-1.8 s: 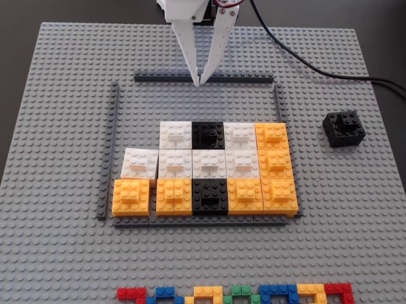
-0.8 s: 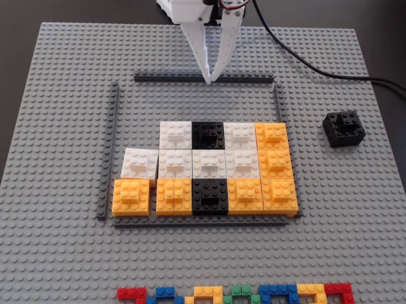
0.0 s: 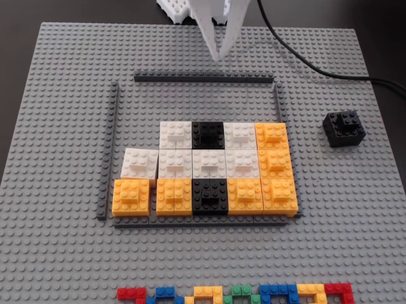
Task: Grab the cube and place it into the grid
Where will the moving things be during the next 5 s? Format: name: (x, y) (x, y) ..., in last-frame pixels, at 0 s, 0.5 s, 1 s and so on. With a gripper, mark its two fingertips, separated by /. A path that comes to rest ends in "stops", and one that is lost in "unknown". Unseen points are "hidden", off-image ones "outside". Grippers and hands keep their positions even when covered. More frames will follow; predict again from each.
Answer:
white robot gripper: (216, 61)/(220, 59) (242, 21)/(247, 19) (290, 28)/(295, 25) (330, 52)/(337, 48) (344, 82)/(374, 77) (343, 109)/(388, 102) (340, 120)/(386, 113) (337, 122)/(382, 116) (334, 124)/(378, 119) (334, 124)/(366, 120) (338, 123)/(358, 120)

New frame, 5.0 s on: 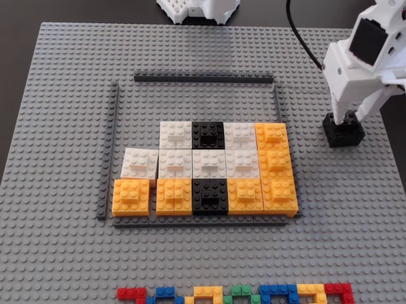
black lego cube: (344, 129) (336, 111) (288, 96) (241, 82) (167, 89) (127, 109) (130, 122) (141, 132) (143, 135) stops
white robot gripper: (338, 123)/(358, 120) (332, 106)/(352, 101) (281, 89)/(304, 84) (230, 71)/(255, 68) (155, 77)/(182, 77) (115, 98)/(141, 100) (119, 113)/(142, 115) (132, 125)/(154, 125) (134, 130)/(155, 130) (134, 134)/(159, 134) (133, 134)/(159, 136)

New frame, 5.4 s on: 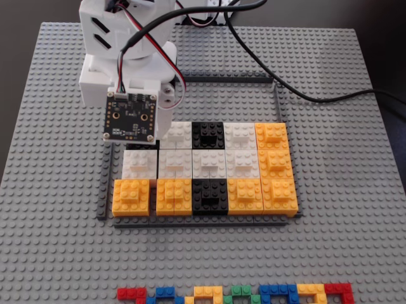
white robot gripper: (133, 135)/(160, 137) (130, 135)/(160, 138) (128, 133)/(161, 137) (128, 121)/(161, 126) (128, 114)/(161, 120) outside outside outside (207, 53)/(212, 51) (205, 81)/(210, 79) (202, 85)/(207, 83)

